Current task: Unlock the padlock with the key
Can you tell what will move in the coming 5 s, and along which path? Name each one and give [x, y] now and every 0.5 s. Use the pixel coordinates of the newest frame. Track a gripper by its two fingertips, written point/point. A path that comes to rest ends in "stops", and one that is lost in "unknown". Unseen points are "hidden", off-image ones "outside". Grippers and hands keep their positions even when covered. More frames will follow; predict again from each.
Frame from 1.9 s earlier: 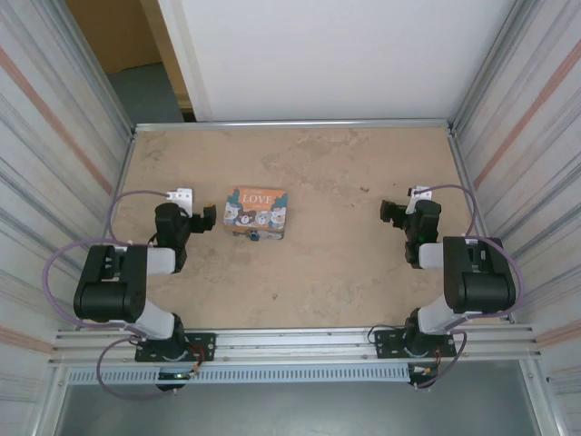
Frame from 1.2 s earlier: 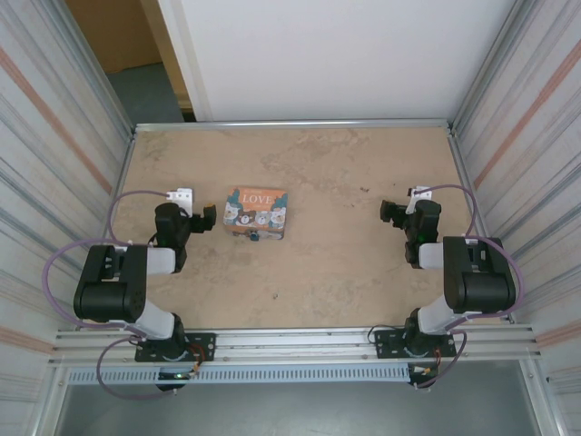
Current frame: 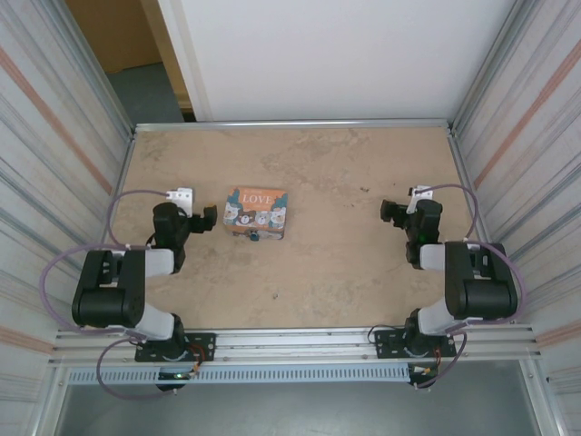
orange LOVE tin box with bears: [256, 213] [256, 213] [256, 213] [265, 211] [284, 208] [309, 211] stops
small blue padlock: [253, 235] [253, 235] [253, 235] [262, 233] [277, 231] [300, 233] stops
robot's left gripper: [181, 203]/[211, 206] [180, 187]/[211, 186] [209, 216]/[231, 206] [230, 216]/[250, 206] [253, 209]/[274, 203] [279, 210]/[301, 207] [263, 204]/[285, 199] [235, 231]/[258, 226] [215, 251]/[239, 242] [208, 257]/[233, 246] [209, 257]/[233, 247]
robot's right gripper: [390, 200]/[420, 204] [383, 181]/[410, 189] [300, 210]/[325, 214] [274, 213]/[295, 217] [290, 213]/[308, 218] [313, 218]/[334, 225] [328, 217]/[352, 225] [303, 265]/[327, 263] [272, 291]/[288, 285] [277, 295]/[289, 290] [279, 297]/[289, 293]

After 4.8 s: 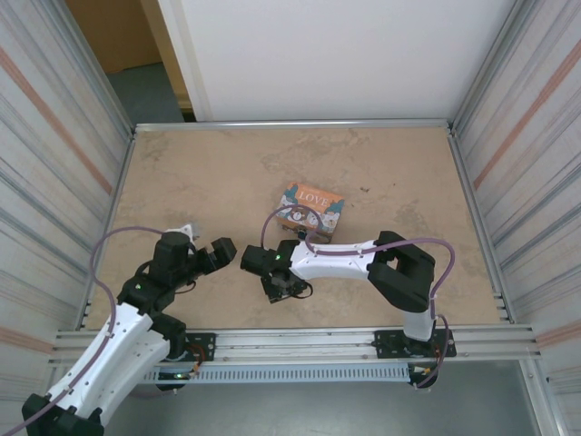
tiny silver key: hidden hidden hidden hidden hidden hidden [293, 240] [292, 239] [290, 239] [288, 227] [288, 210]
robot's left gripper: [209, 257]/[233, 246] [209, 258]/[233, 247] [208, 257]/[233, 246] [208, 258]/[233, 247] [226, 243]/[243, 234] [257, 226]/[267, 224] [278, 229]/[286, 228] [288, 232]/[294, 231] [292, 237]/[296, 237] [289, 228]/[290, 228] [286, 207]/[286, 207]
robot's right gripper: [277, 295]/[289, 290] [280, 297]/[287, 294] [282, 297]/[285, 296] [291, 292]/[291, 292] [282, 262]/[282, 262] [286, 246]/[286, 246] [296, 245]/[296, 245] [293, 247]/[293, 247] [293, 248]/[293, 247] [296, 244]/[301, 237] [306, 227]/[313, 214]

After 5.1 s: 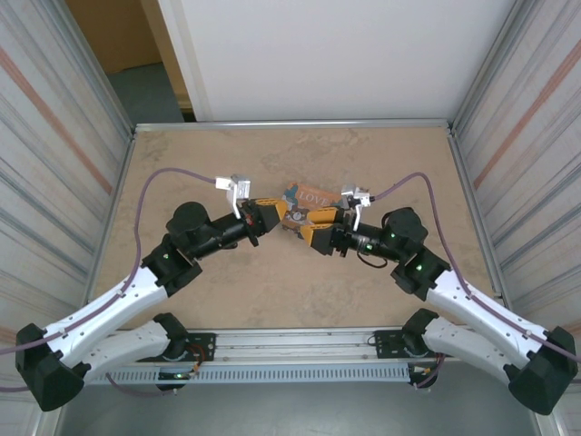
robot's left gripper: [286, 205]/[287, 205] [288, 205]/[289, 206] [288, 206]/[288, 206] [288, 206]/[288, 206] [288, 205]/[288, 205] [282, 203]/[287, 208] [254, 218]/[275, 227] [250, 243]/[274, 246] [260, 246]/[284, 247] [271, 236]/[287, 235] [282, 231]/[296, 233]
robot's right gripper: [303, 227]/[308, 215] [293, 216]/[295, 210] [289, 213]/[290, 209] [288, 214]/[290, 210] [288, 213]/[288, 212] [293, 215]/[293, 215] [316, 217]/[316, 217] [320, 220]/[320, 220] [317, 216]/[317, 216] [311, 214]/[311, 214] [310, 214]/[310, 214]

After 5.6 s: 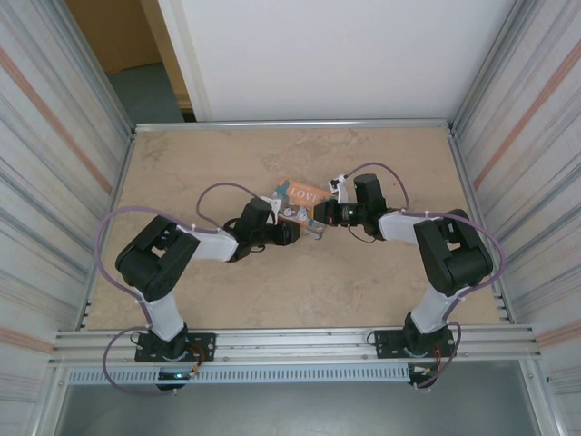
orange LOVE tin box with bears: [302, 209] [301, 208] [301, 208] [298, 212] [294, 215] [292, 222] stops
tiny silver key: hidden hidden hidden hidden [314, 245] [307, 261] [301, 262] [299, 258] [297, 254] stops
robot's left gripper: [290, 230]/[300, 231] [293, 233]/[302, 233] [295, 233]/[301, 233] [293, 235]/[298, 235] [290, 238]/[294, 237] [287, 246]/[291, 245] stops
robot's right gripper: [309, 214]/[309, 214] [308, 214]/[308, 214] [307, 214]/[307, 214] [307, 219]/[307, 219] [318, 239]/[318, 239] [310, 265]/[310, 265] [305, 263]/[305, 263] [303, 259]/[303, 259] [301, 256]/[301, 256] stops

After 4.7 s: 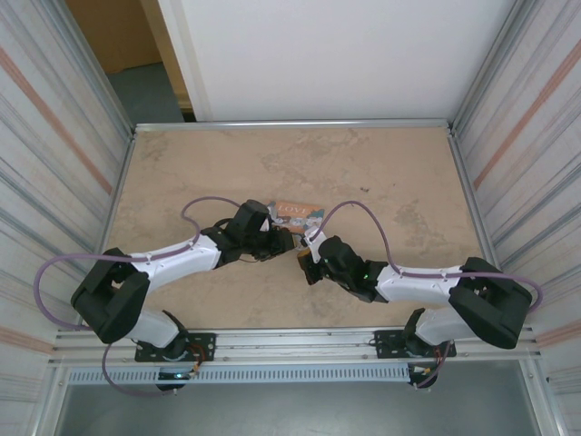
tiny silver key: [296, 252] [296, 250] [297, 251] [297, 250] [297, 248] [298, 248] [298, 247] [298, 245] [296, 242] stops
robot's right gripper: [300, 255]/[300, 255] [300, 253]/[300, 253] [300, 254]/[300, 254] [302, 254]/[302, 254] [301, 253]/[301, 253] [301, 251]/[301, 251] [301, 250]/[301, 250] [301, 248]/[301, 248] [298, 246]/[298, 246] [297, 242]/[297, 242] [295, 238]/[295, 238]

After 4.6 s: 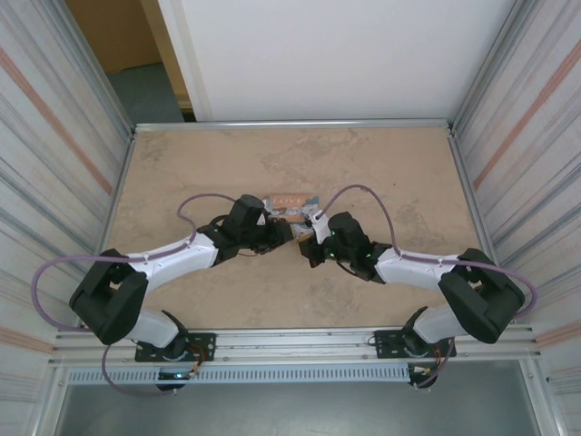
tiny silver key: [295, 238] [297, 238] [298, 238] [303, 246] [304, 248] stops
robot's left gripper: [290, 240]/[295, 237] [290, 237]/[294, 235] [292, 237]/[296, 235] [299, 247]/[303, 245] [299, 253]/[306, 249] [287, 248]/[298, 242] [266, 247]/[278, 242] [254, 247]/[267, 240] [254, 254]/[264, 243] [266, 254]/[271, 241] [285, 250]/[287, 240]
robot's right gripper: [297, 241]/[297, 241] [295, 238]/[295, 238] [297, 238]/[297, 238] [305, 249]/[305, 249] [305, 251]/[305, 251] stops

